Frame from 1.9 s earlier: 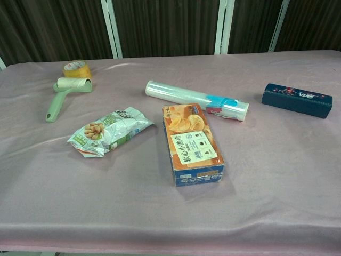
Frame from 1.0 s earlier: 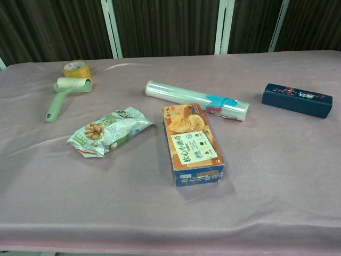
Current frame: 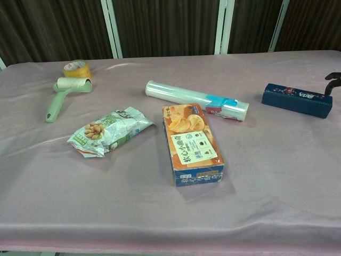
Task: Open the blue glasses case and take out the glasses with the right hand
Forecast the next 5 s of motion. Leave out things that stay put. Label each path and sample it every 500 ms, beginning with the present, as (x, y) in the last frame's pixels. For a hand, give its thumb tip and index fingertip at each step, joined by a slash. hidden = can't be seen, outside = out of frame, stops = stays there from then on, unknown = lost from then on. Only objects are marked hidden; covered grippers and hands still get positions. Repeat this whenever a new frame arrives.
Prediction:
blue glasses case: (297, 100) (293, 101) (283, 102) (277, 101) (277, 100) (277, 100) (277, 100) (277, 100) (277, 100) (277, 100) (274, 99)
right robot hand: (340, 110)/(327, 95) (335, 114)/(318, 101) (317, 121)/(298, 111) (295, 119)/(277, 110) (306, 110)/(285, 90) (321, 90)/(304, 71) (306, 92)/(291, 78) (298, 98)/(287, 86) (297, 97)/(286, 87) (296, 97)/(285, 88) (293, 94)/(284, 89)

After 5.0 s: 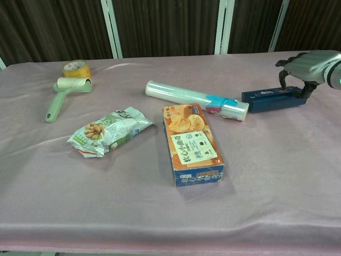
blue glasses case: (274, 99) (275, 101) (275, 101) (275, 101) (275, 101) (274, 100) (272, 97) (270, 96) (269, 98) (265, 98) (270, 112)
right robot hand: (293, 94)/(284, 89) (285, 70)/(279, 77) (282, 74)/(270, 73) (300, 97)/(282, 92) (305, 105)/(286, 97) (303, 98)/(284, 90) (293, 87)/(277, 78) (282, 84)/(265, 72) (280, 102)/(258, 87) (268, 117)/(250, 103) (309, 139)/(285, 123)

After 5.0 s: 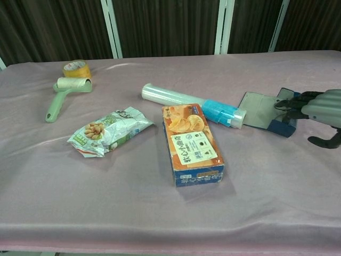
blue glasses case: (270, 112) (298, 124) (311, 125) (324, 122) (329, 119) (329, 119) (331, 122) (329, 118) (319, 112) (309, 116) (321, 103)
wire-rimmed glasses: (284, 113) (311, 121) (323, 117) (326, 112) (326, 110) (326, 110) (327, 112) (325, 107) (314, 104) (313, 133) (315, 144)
right robot hand: (309, 139)/(285, 123) (340, 152)/(327, 134) outside outside (340, 102)/(339, 89) (335, 103)/(327, 93) (331, 106)/(324, 99) (325, 100)/(321, 94) (312, 91)/(308, 85) (302, 95)/(297, 89) (316, 83)/(313, 76)

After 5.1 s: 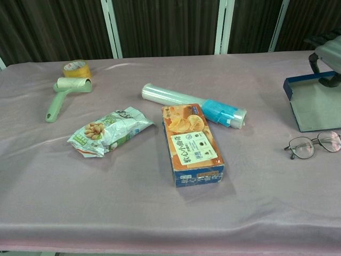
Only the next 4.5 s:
blue glasses case: (324, 100) (321, 108) stops
wire-rimmed glasses: (315, 145) (315, 145) (315, 145) (315, 145) (315, 145) (311, 144) (302, 142) (265, 157) (235, 171) (229, 173)
orange and blue cookie box: (192, 146) (192, 146) (192, 146) (192, 146) (192, 146) (192, 146) (192, 146) (189, 147) (185, 149) (183, 149)
right robot hand: (320, 80)/(317, 74) (316, 94)/(299, 67) (323, 105)/(305, 87) (336, 133)/(321, 124) (324, 143)/(315, 137) (314, 143)/(310, 139) (303, 140)/(301, 137) (265, 154)/(263, 152) (235, 167)/(232, 164) (235, 164)/(219, 154)

